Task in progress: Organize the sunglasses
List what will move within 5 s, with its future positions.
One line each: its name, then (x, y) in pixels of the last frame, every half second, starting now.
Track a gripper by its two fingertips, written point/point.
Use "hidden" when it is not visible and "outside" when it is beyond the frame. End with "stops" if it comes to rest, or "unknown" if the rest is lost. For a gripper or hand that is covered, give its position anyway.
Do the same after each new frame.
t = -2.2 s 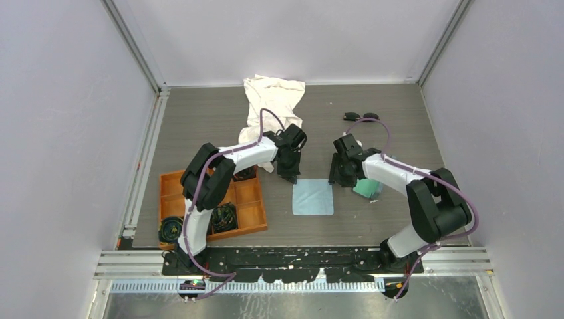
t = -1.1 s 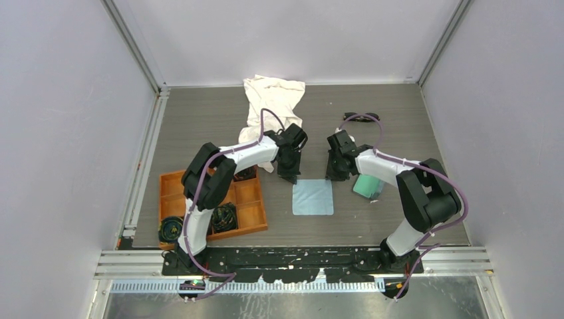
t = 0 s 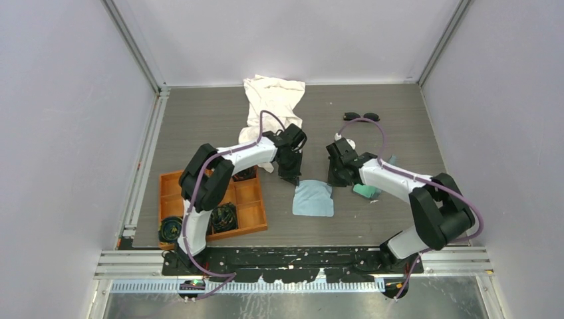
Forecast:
robot's left gripper: (298, 184)/(299, 184) (298, 185)/(299, 185) (297, 189)/(298, 189) (298, 198)/(298, 198) (298, 199)/(298, 199) (301, 188)/(301, 189) (299, 186)/(300, 186) (295, 194)/(296, 194) (300, 182)/(308, 183) (302, 189)/(307, 189) (305, 189)/(306, 189)
robot's right gripper: (331, 184)/(331, 184) (335, 185)/(335, 185) (334, 185)/(334, 185) (335, 200)/(335, 200) (335, 203)/(335, 203) (336, 199)/(336, 199) stops

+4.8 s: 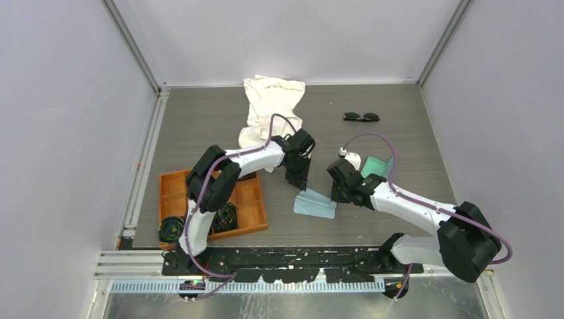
robot's left gripper: (304, 189)/(306, 189) (305, 189)/(305, 189) (300, 192)/(301, 192) (299, 197)/(300, 197) (297, 200)/(298, 200) (297, 203)/(298, 203) (293, 204)/(298, 205) (291, 198)/(298, 199) (294, 202)/(300, 202) (290, 213)/(296, 213) (297, 204)/(300, 204)
robot's right gripper: (335, 196)/(335, 196) (334, 196)/(334, 196) (334, 196)/(334, 196) (333, 197)/(333, 197) (332, 199)/(332, 199) (332, 204)/(332, 204) (331, 209)/(332, 209) (329, 209)/(333, 209) (325, 201)/(328, 202) (331, 212)/(337, 215) (329, 210)/(332, 211)

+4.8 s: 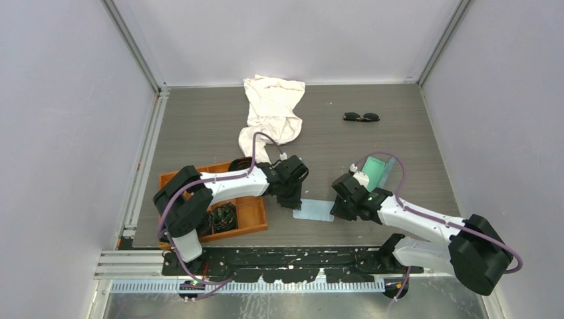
green glasses case: (373, 178) (373, 178) (373, 178) (372, 179) (361, 178) (345, 179) (338, 181) (338, 181) (338, 181) (338, 181) (333, 178)
robot's left gripper: (296, 207)/(300, 207) (294, 199)/(296, 199) (292, 191)/(293, 191) (289, 191)/(292, 191) (288, 191)/(292, 191) (281, 192)/(285, 192) (278, 191)/(282, 191) (289, 183)/(295, 184) (292, 187)/(298, 187) (290, 191)/(297, 191) (286, 197)/(292, 198)
robot's right gripper: (331, 212)/(335, 214) (329, 204)/(331, 205) (346, 186)/(351, 188) (362, 165)/(371, 169) (357, 167)/(357, 167) (323, 176)/(323, 176) (316, 171)/(327, 169) (339, 164)/(359, 166) (340, 168)/(358, 169) (341, 170)/(352, 169) (335, 165)/(340, 163)

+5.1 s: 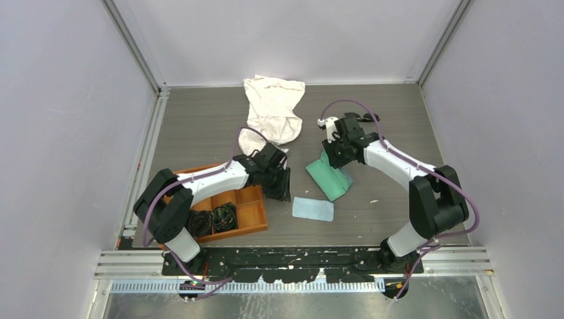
green glasses case: (330, 176) (315, 174) stops
robot's left gripper: (284, 199)/(290, 199) (279, 200)/(285, 201) (280, 198)/(286, 198) (282, 197)/(293, 196) (287, 207)/(296, 206) (293, 205)/(298, 205) (296, 206)/(298, 206) (290, 203)/(301, 203) (292, 207)/(300, 206) (298, 207)/(299, 207) (298, 207)/(299, 207)
robot's right gripper: (330, 164)/(334, 161) (306, 164)/(311, 157) (315, 142)/(337, 128) (339, 187)/(363, 195) (335, 203)/(348, 214) (332, 200)/(343, 210) (327, 199)/(337, 208) (326, 200)/(336, 208) (326, 200)/(336, 208) (327, 203)/(337, 210) (324, 207)/(330, 211)

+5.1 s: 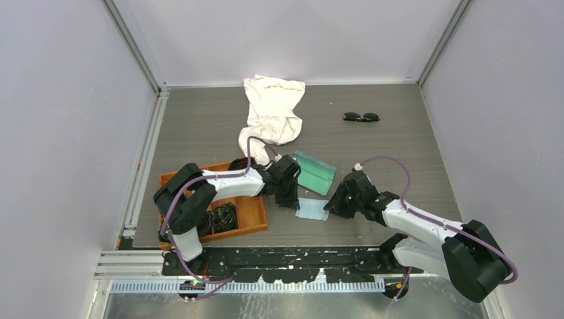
light blue cleaning cloth: (312, 209) (311, 209) (310, 208) (308, 207) (308, 207) (309, 206) (309, 194) (305, 183) stops
robot's left gripper: (298, 207)/(299, 207) (295, 206)/(296, 206) (293, 203)/(294, 203) (293, 204)/(293, 204) (293, 204)/(294, 204) (293, 203)/(294, 203) (294, 186)/(295, 186) (291, 173)/(292, 173) (294, 170)/(294, 170) (292, 174)/(293, 174) (287, 173)/(292, 174)
robot's right gripper: (325, 208)/(329, 211) (331, 211)/(336, 213) (324, 210)/(331, 212) (320, 208)/(325, 209) (324, 209)/(324, 209) (324, 209)/(324, 209) (324, 195)/(324, 195) (321, 185)/(321, 185) (323, 183)/(323, 183) stops

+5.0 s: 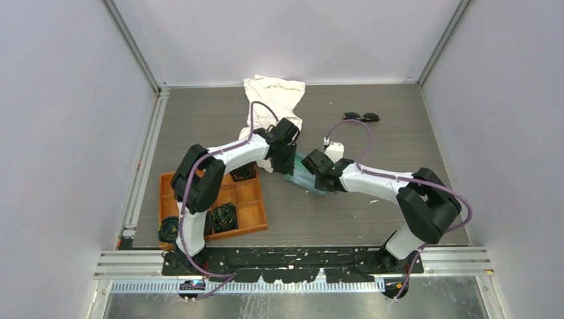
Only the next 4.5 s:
robot's left gripper: (287, 173)/(292, 173) (281, 171)/(295, 172) (280, 176)/(295, 177) (285, 175)/(293, 176) (285, 176)/(295, 178) (286, 177)/(294, 180) (286, 177)/(291, 179) (286, 176)/(289, 177) (284, 169)/(292, 171) (278, 155)/(287, 156)
robot's right gripper: (323, 183)/(327, 184) (324, 180)/(330, 181) (328, 182)/(334, 183) (328, 182)/(333, 183) (329, 182)/(333, 183) (329, 181)/(333, 182) (330, 181)/(334, 182) (346, 170)/(351, 171) (371, 148)/(377, 152) (367, 120)/(373, 132)

